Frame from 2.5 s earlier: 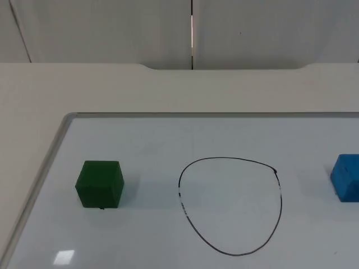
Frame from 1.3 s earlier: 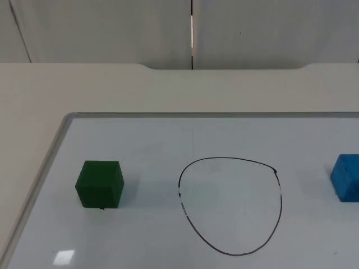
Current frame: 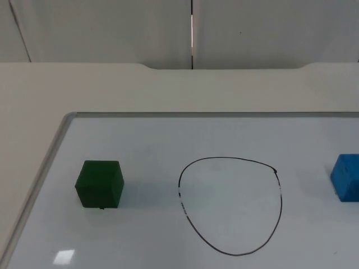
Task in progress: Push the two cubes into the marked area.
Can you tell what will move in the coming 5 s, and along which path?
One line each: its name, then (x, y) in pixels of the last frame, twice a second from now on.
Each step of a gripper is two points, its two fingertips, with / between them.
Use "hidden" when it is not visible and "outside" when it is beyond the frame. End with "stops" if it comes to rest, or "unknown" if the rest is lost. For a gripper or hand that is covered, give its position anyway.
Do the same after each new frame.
green cube: (100, 184) (100, 184) (100, 184) (100, 184) (100, 184) (102, 184) (114, 183) (127, 180) (141, 180) (178, 184) (188, 188)
robot's left gripper: outside outside (9, 176)/(9, 176) (34, 197)/(34, 197) (63, 196)/(63, 196) (77, 201)/(77, 201) (92, 199)/(92, 199) (109, 182)/(109, 182) (120, 182)/(120, 182) (157, 177)/(157, 177) (167, 192)/(167, 192)

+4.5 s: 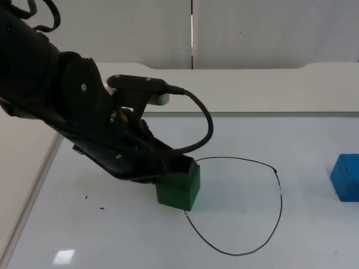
green cube: (178, 184) (188, 188) (209, 192) (220, 193) (223, 192) stops
robot's left gripper: (157, 177)/(157, 177) (167, 192)/(167, 192) (187, 199)/(187, 199) (198, 198)/(198, 198) (202, 183)/(202, 183) (175, 85)/(175, 85) (11, 62)/(11, 62) outside outside outside outside

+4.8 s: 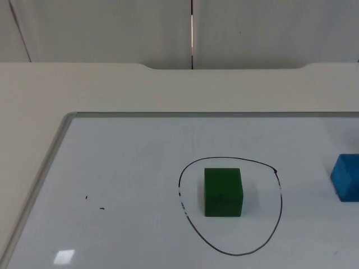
blue cube: (356, 178) (354, 178) (348, 178) (336, 179) (320, 179) (310, 180) (302, 181) (297, 181) (294, 180) (281, 180) (268, 180)
robot's right gripper: outside outside outside outside outside (348, 168)/(348, 168) (346, 171)/(347, 172) (337, 172)/(337, 172) (328, 173)/(329, 173) (315, 168)/(315, 168) (299, 156)/(299, 156)

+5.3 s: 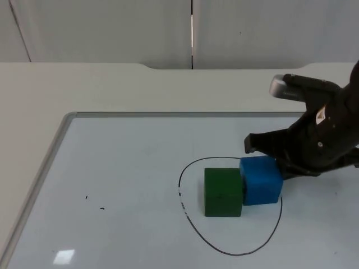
blue cube: (261, 180) (253, 180) stops
robot's right gripper: (292, 162)/(292, 162) (286, 164)/(286, 164) (324, 91)/(324, 91) outside outside outside outside outside outside stops

